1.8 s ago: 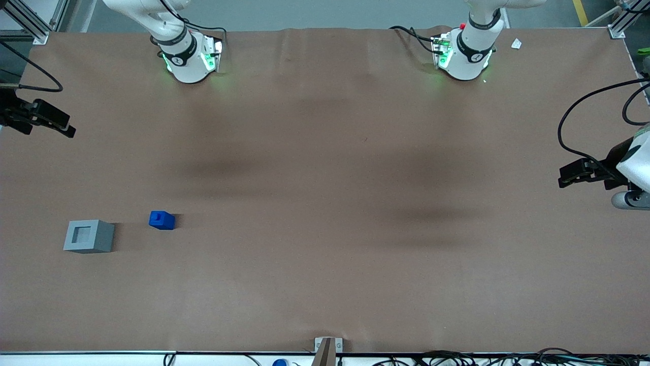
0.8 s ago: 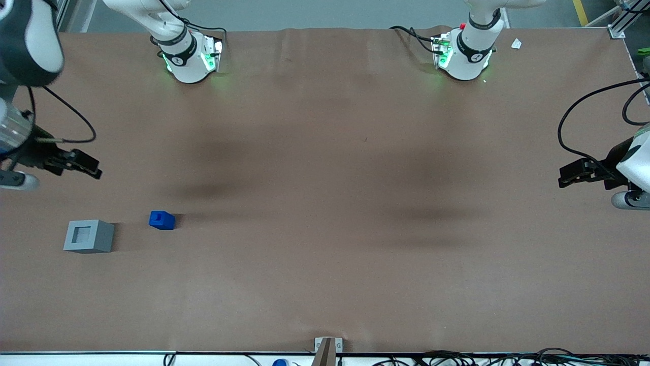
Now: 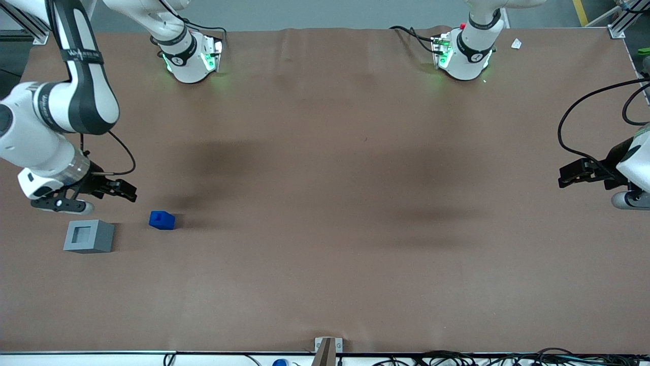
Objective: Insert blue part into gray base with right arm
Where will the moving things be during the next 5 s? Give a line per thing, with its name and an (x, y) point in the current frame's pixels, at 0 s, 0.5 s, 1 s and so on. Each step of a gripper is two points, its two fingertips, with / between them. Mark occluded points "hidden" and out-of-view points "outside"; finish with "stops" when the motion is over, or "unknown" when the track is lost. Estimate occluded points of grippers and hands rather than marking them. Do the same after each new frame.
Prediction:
blue block part: (161, 220) (161, 220) (161, 220) (161, 220) (161, 220) (162, 221) (139, 221) (118, 221) (96, 220) (75, 219) (70, 222)
gripper: (104, 196)/(134, 199) (119, 206)/(147, 208) (143, 214)/(166, 214) (148, 215)/(170, 215) (150, 217)/(171, 217) (155, 220)/(169, 219) (135, 222)/(150, 222) (106, 216)/(123, 216) (70, 214)/(88, 213) (61, 214)/(79, 214) (57, 221)/(74, 221)

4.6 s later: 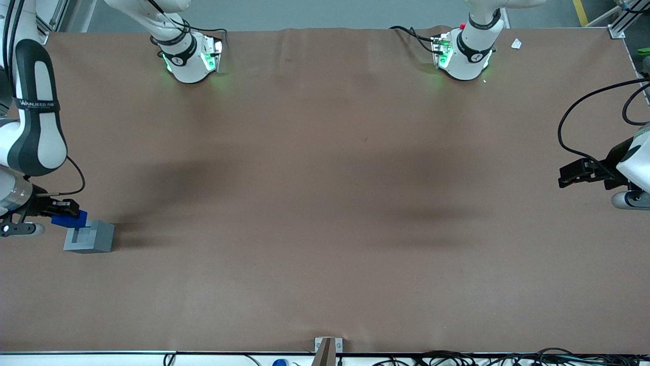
blue block part: (69, 219) (70, 223) (70, 228) stops
gripper: (61, 216)/(78, 215) (56, 224)/(73, 224) (60, 230)/(76, 230) (63, 230)/(78, 229) stops

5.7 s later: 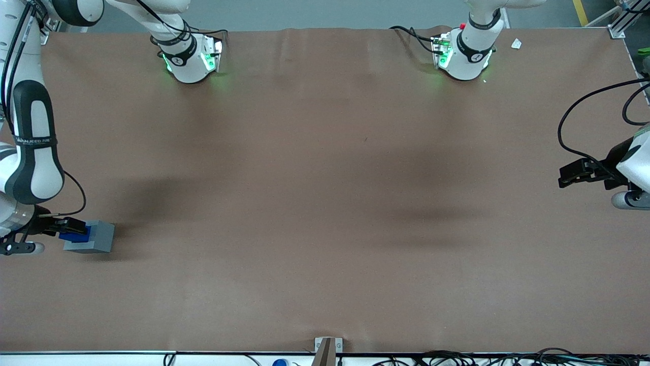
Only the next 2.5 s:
gripper: (57, 234)/(86, 233) (46, 228)/(76, 229) (35, 205)/(67, 204) (30, 178)/(65, 178) (34, 144)/(72, 144) (38, 131)/(79, 129)

